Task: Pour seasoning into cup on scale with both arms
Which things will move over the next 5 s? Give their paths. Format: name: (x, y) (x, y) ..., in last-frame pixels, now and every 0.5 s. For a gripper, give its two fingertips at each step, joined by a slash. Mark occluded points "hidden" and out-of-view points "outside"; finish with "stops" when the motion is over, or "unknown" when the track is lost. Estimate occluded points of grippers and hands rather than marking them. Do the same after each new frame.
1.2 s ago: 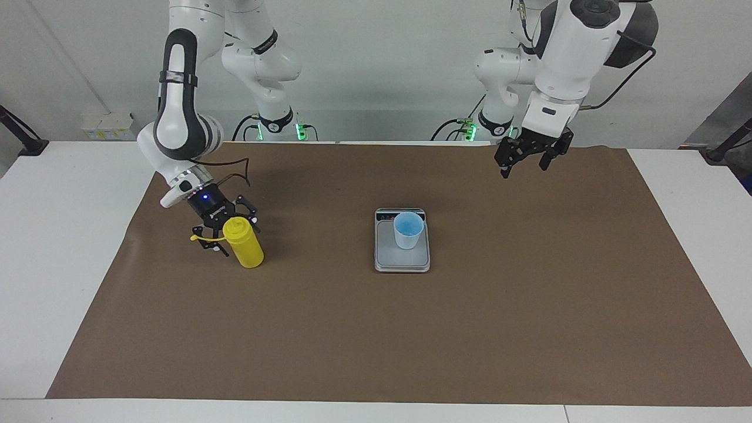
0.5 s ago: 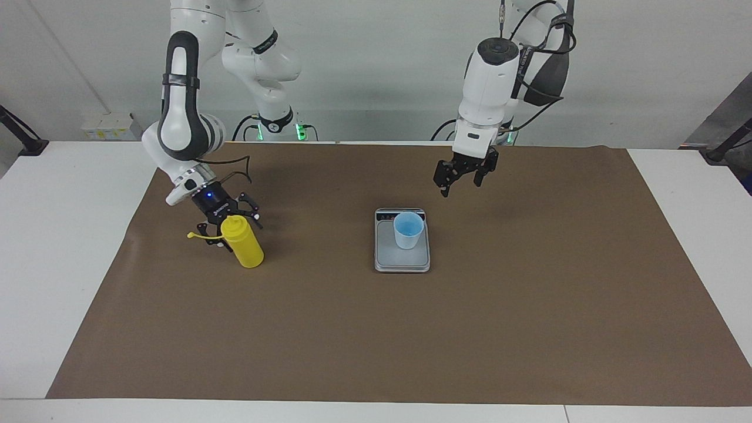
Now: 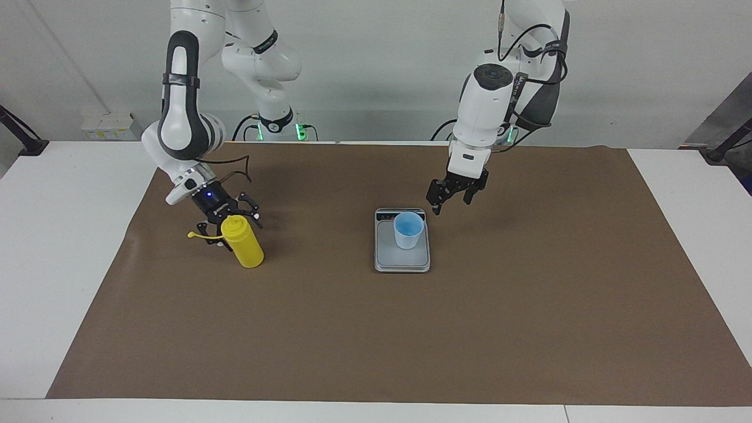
robot's left gripper: (436, 213)/(465, 203) (426, 212)/(454, 203) (440, 209)/(471, 200) (532, 196)/(567, 189) (570, 181)/(608, 177) (574, 180)/(612, 177) (569, 175)/(606, 172) stops
robot's right gripper: (234, 251)/(261, 229) (227, 250)/(255, 229) (222, 246)/(248, 224) (208, 240)/(236, 218) (198, 221)/(230, 202) (197, 196)/(234, 183) (192, 174)/(232, 173) (179, 164)/(220, 168) (182, 155)/(224, 160) (173, 152)/(216, 157) (180, 151)/(222, 157)

